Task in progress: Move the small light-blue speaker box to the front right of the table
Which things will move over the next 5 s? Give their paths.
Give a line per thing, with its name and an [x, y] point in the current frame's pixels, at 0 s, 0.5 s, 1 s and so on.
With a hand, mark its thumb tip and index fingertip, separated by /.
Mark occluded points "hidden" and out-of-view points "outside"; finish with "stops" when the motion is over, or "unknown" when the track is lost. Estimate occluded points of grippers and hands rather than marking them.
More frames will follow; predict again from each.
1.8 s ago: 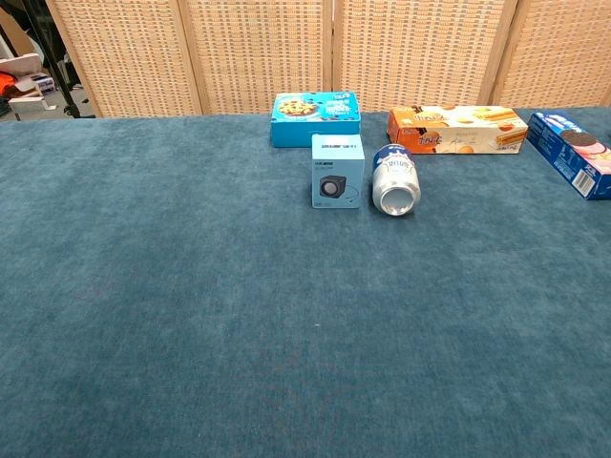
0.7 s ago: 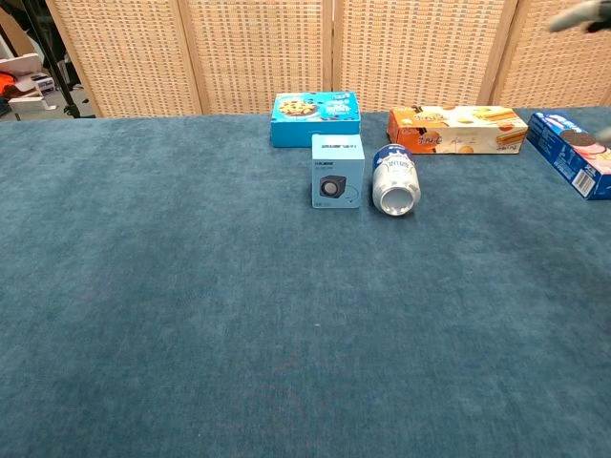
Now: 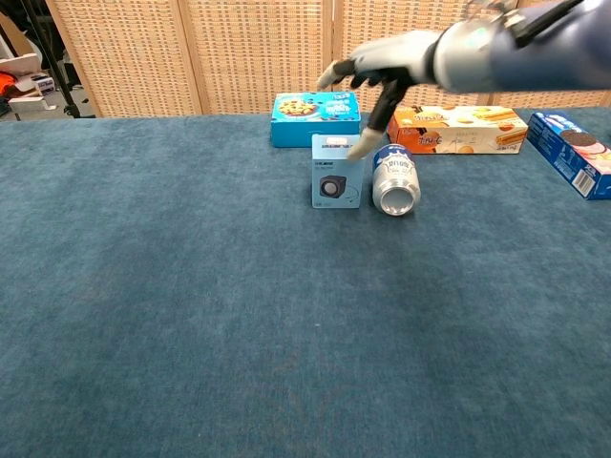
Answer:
small light-blue speaker box: [337, 171] [337, 171] [326, 160] [383, 123] [505, 184] [559, 254] [559, 271] [559, 275] [558, 273] [545, 255] [522, 232]
right robot hand: [349, 157]/[319, 86] [338, 179]/[317, 113] [321, 175]/[311, 115] [382, 140]/[368, 74] [515, 208]/[473, 139] [572, 281]/[519, 216] [578, 288]/[499, 202] [577, 292]/[478, 200] [568, 296]/[488, 226] [550, 274]/[506, 225] [529, 241]/[500, 191]

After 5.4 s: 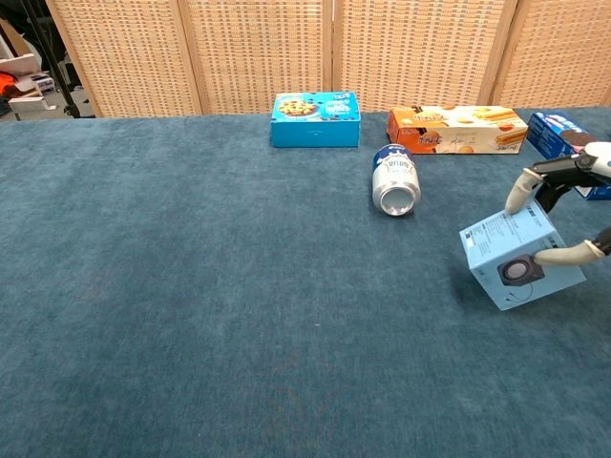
small light-blue speaker box: [521, 253] [557, 261] [565, 261] [565, 261] [566, 259] [561, 245] [545, 215] [526, 211] [516, 233] [538, 232] [554, 245]
right robot hand: [535, 258]/[510, 211] [597, 255]/[540, 164] [609, 269]/[524, 175] [598, 286]/[496, 201] [571, 289]/[493, 222] [551, 272]/[506, 222] [533, 231]/[507, 183] [519, 216]/[502, 167] [515, 236]/[491, 183] [546, 234]/[510, 172] [573, 244]/[534, 165]

